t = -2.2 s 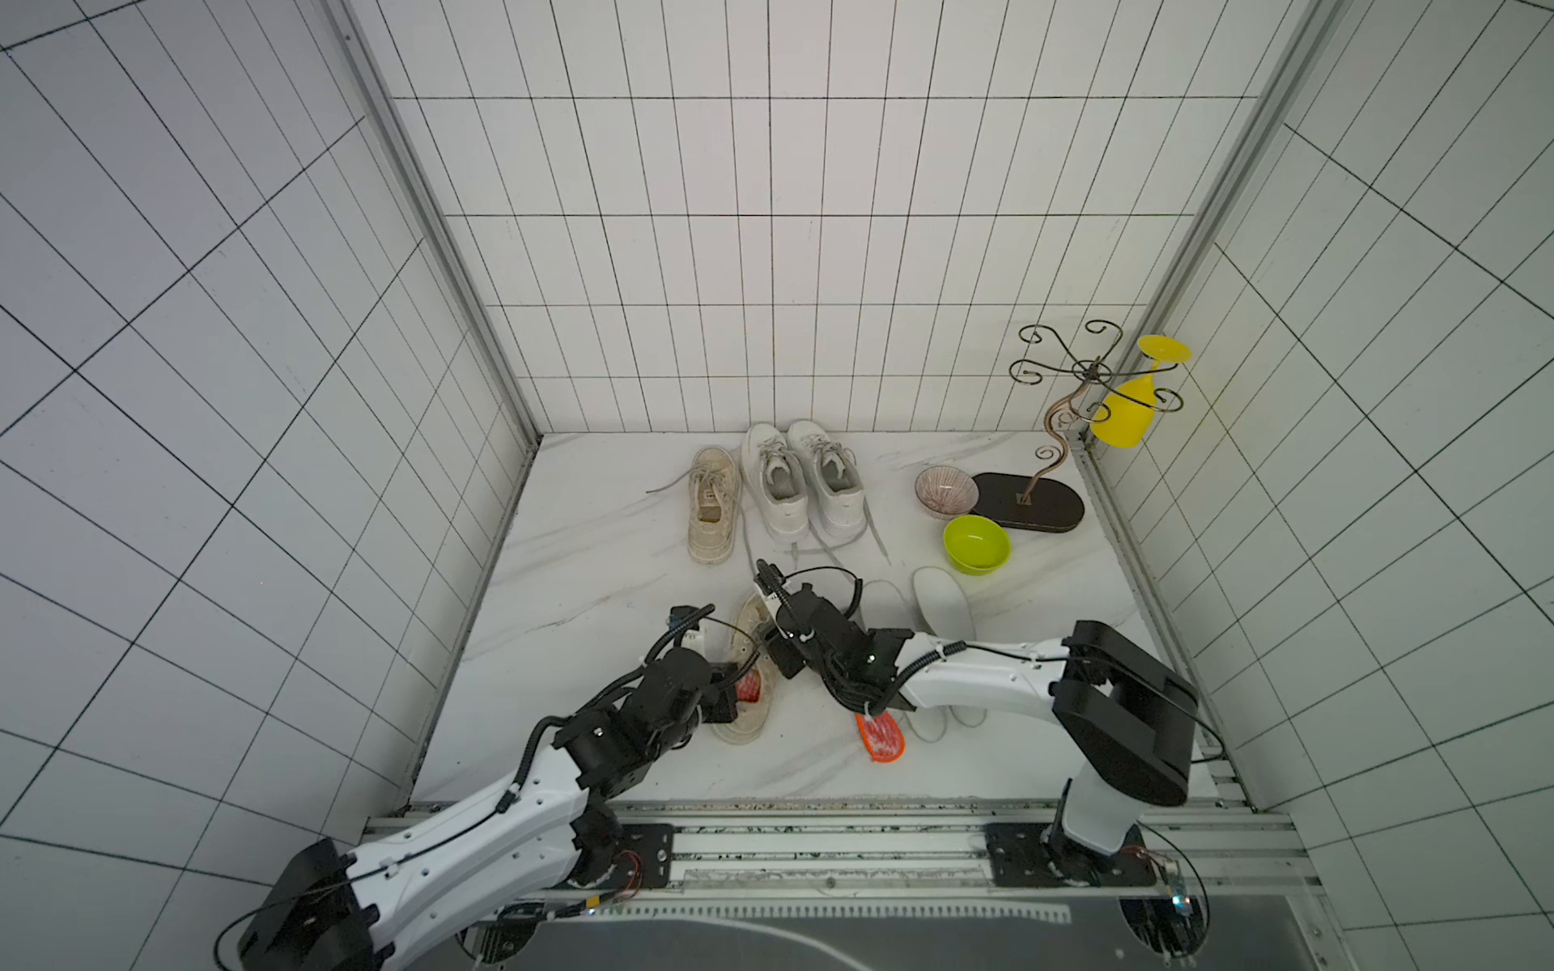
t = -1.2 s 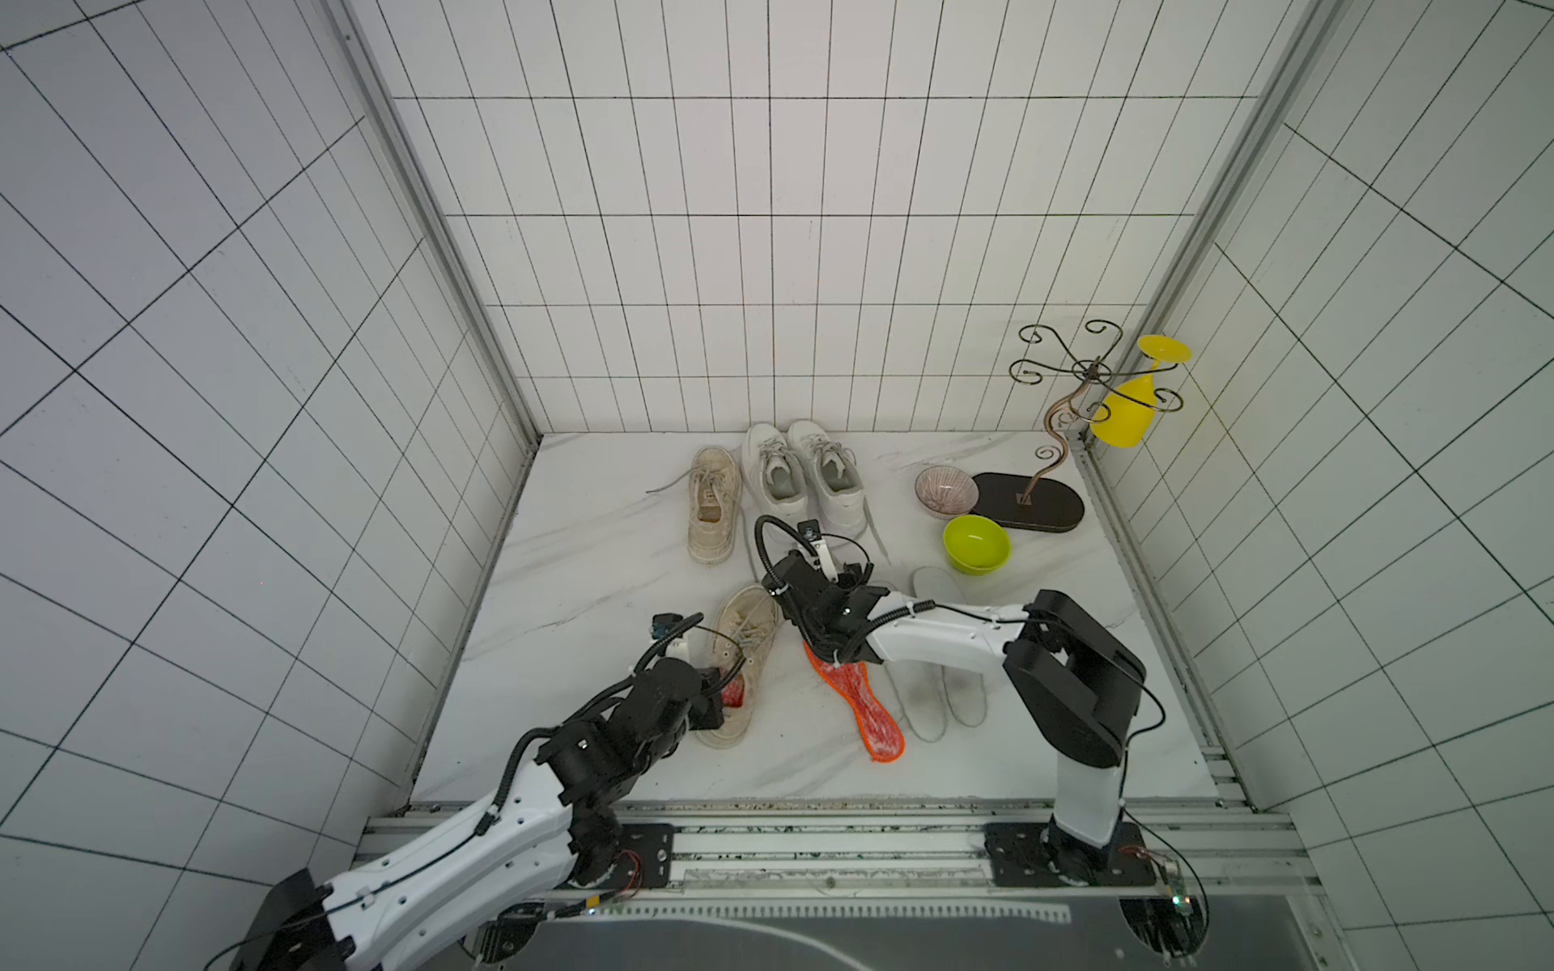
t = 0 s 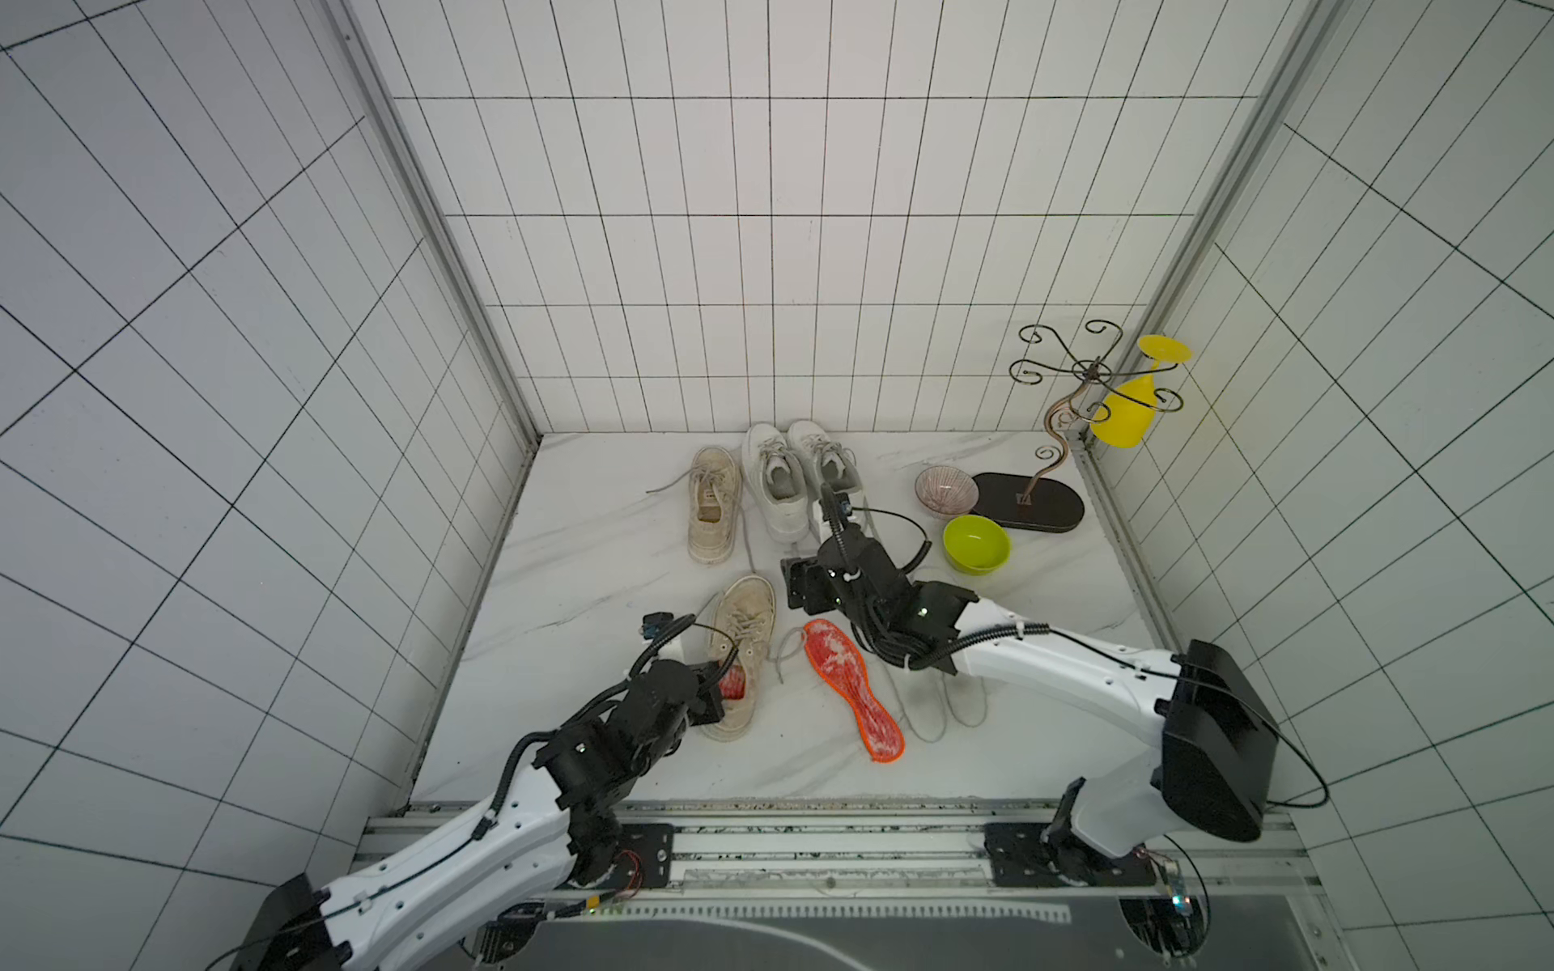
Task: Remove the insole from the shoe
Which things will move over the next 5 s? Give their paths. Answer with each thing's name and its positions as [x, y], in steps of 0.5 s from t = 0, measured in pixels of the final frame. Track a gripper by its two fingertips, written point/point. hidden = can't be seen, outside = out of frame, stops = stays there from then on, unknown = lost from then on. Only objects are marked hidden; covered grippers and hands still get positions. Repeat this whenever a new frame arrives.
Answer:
robot's left gripper: [717, 666]/[718, 666] [722, 655]/[723, 655] [734, 661]/[734, 661] [725, 664]/[726, 664] [707, 652]/[745, 650] [718, 642]/[761, 645] [739, 643]/[750, 643] [740, 640]/[742, 640] [740, 642]/[742, 642] stops
robot's right gripper: [783, 564]/[835, 553] [740, 656]/[781, 633] [760, 656]/[780, 645] [771, 640]/[774, 639] [770, 641]/[772, 639] [764, 647]/[766, 645] [763, 650]/[766, 647] [760, 646]/[772, 635] [754, 682]/[765, 671] [752, 681]/[776, 663] [739, 681]/[767, 659]

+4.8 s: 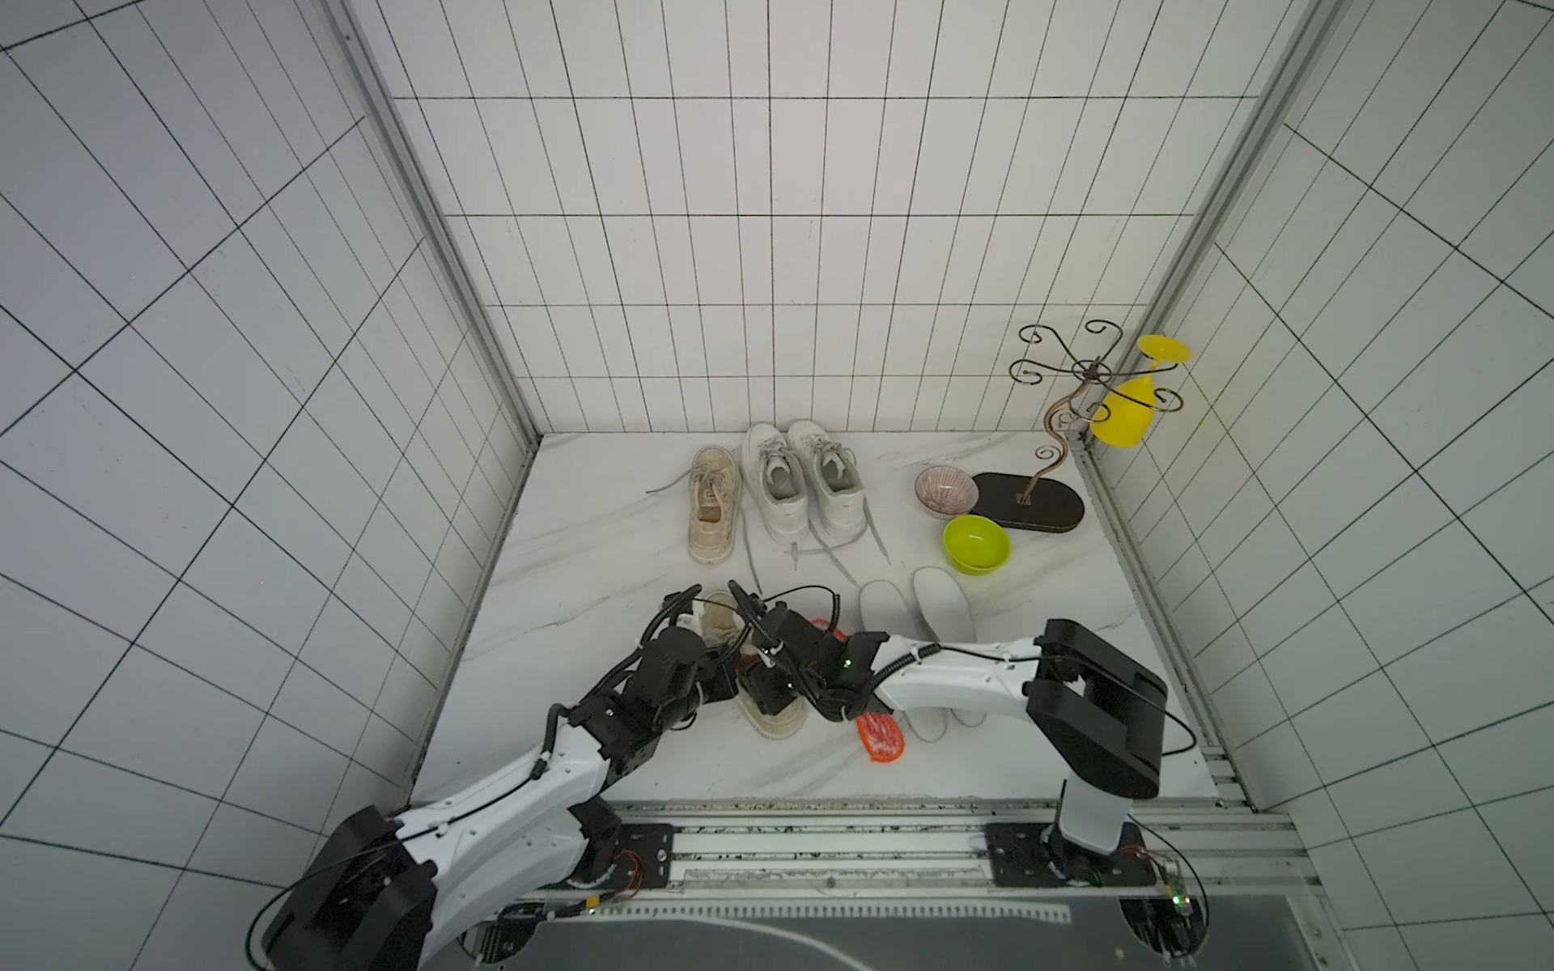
robot's right gripper: [744, 681]/[771, 660] [740, 677]/[762, 659] [752, 661]/[754, 660] [756, 664]/[758, 663] [749, 684]/[757, 676] [744, 688]/[762, 671] [736, 676]/[767, 653] [740, 662]/[752, 653] [754, 654]/[760, 650] [747, 670]/[751, 665] [773, 670]/[777, 665]

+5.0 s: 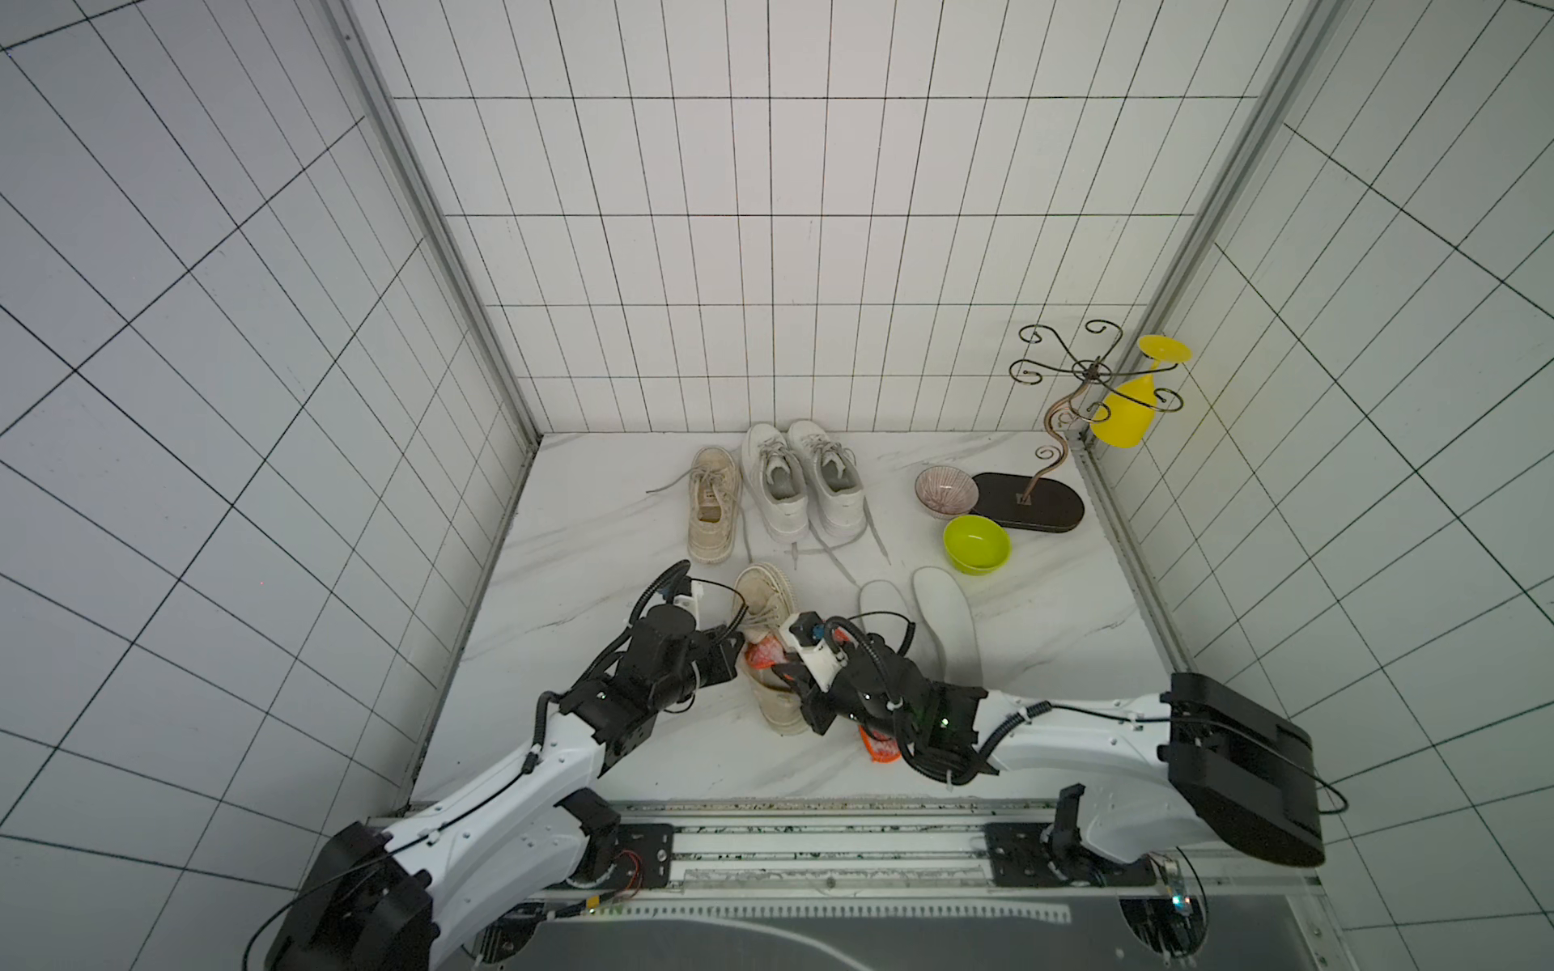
beige sneaker: [772, 648] [774, 650] [772, 651] [764, 650] [755, 649] [722, 635] [670, 628] [642, 581] [643, 537] [655, 516] [656, 515]
red-orange insole: [770, 658] [772, 662] [772, 670] [779, 667] [785, 664] [802, 646] [823, 640] [836, 655] [827, 667] [803, 674] [791, 689]
robot's left gripper: [736, 636]/[737, 635] [740, 639]/[742, 639] [732, 640]/[734, 639] [741, 640]/[743, 639] [746, 634]/[748, 634] [672, 629]/[674, 628] [644, 617]/[645, 616] [628, 575]/[629, 574] [643, 503]/[644, 503] [623, 484]/[656, 480] [610, 511]/[651, 495]
robot's right gripper: [772, 670]/[776, 665] [777, 680]/[782, 674] [763, 687]/[766, 680] [792, 678]/[796, 672] [811, 667]/[815, 663] [816, 661]/[820, 655] [836, 650]/[841, 646] [848, 660]/[853, 656] [842, 676]/[847, 672] [800, 679]/[805, 675] [784, 703]/[802, 686]

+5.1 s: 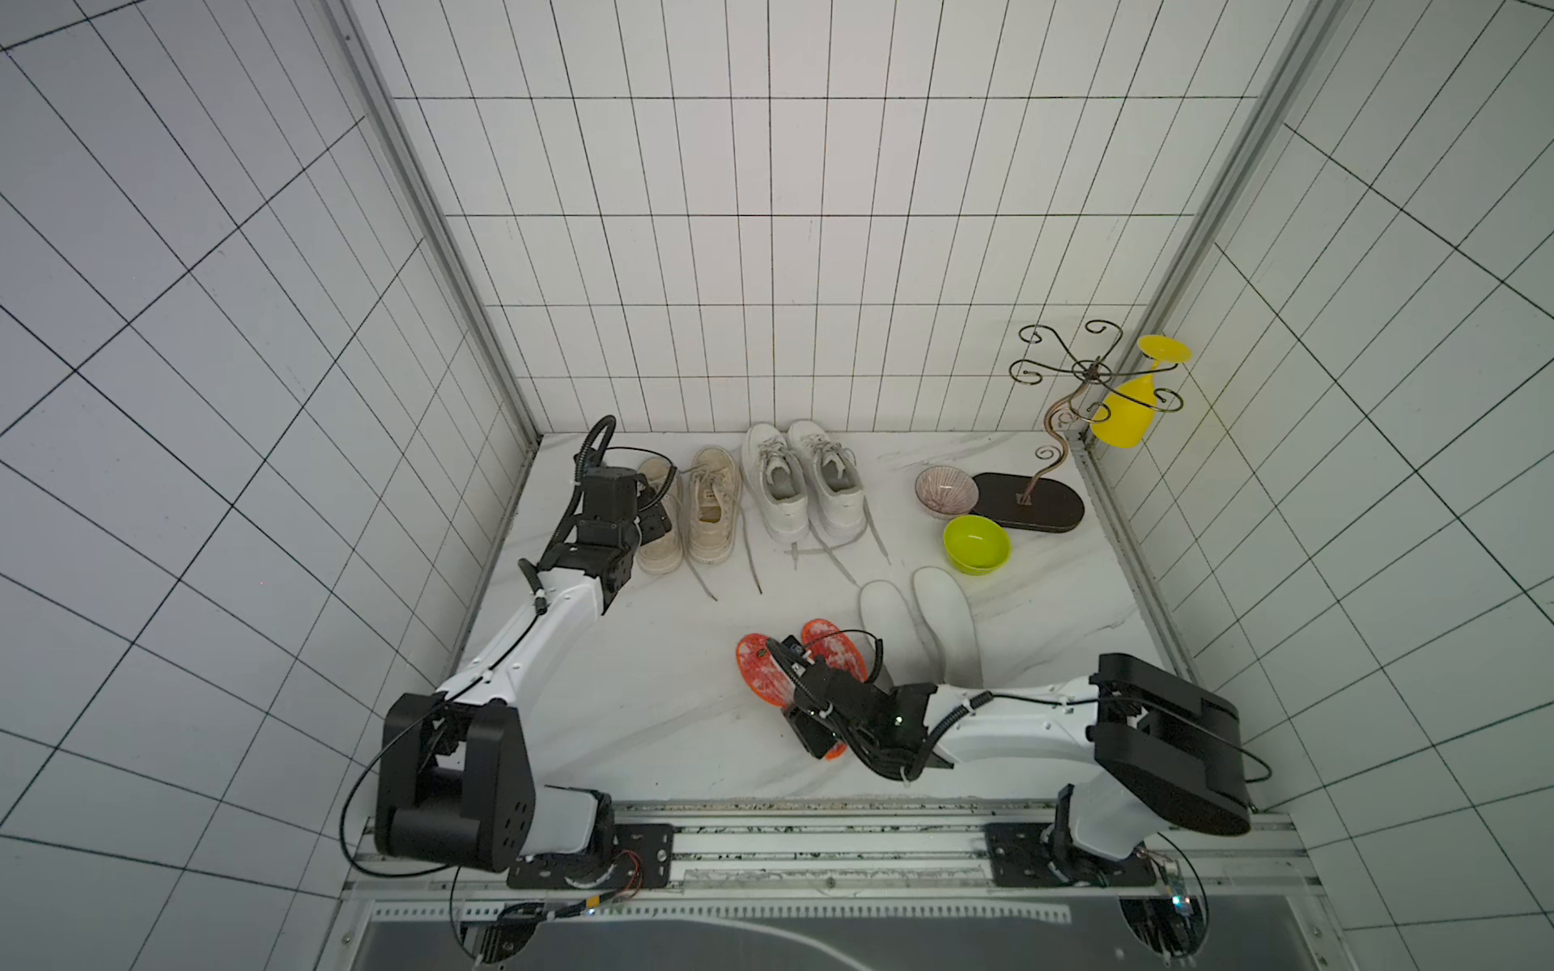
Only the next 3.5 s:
robot's left gripper: [611, 520]/[654, 501] [634, 527]/[680, 509] [640, 537]/[686, 521] [622, 546]/[676, 527] [576, 585]/[635, 565] [603, 558]/[663, 555] [593, 548]/[652, 540] [594, 555]/[652, 547]
robot's right gripper: [783, 714]/[808, 689] [780, 705]/[805, 681] [779, 722]/[788, 710] [808, 634]/[841, 611] [959, 547]/[1024, 552] [1029, 567]/[1090, 585] [1019, 553]/[1082, 566] [1021, 548]/[1083, 562]

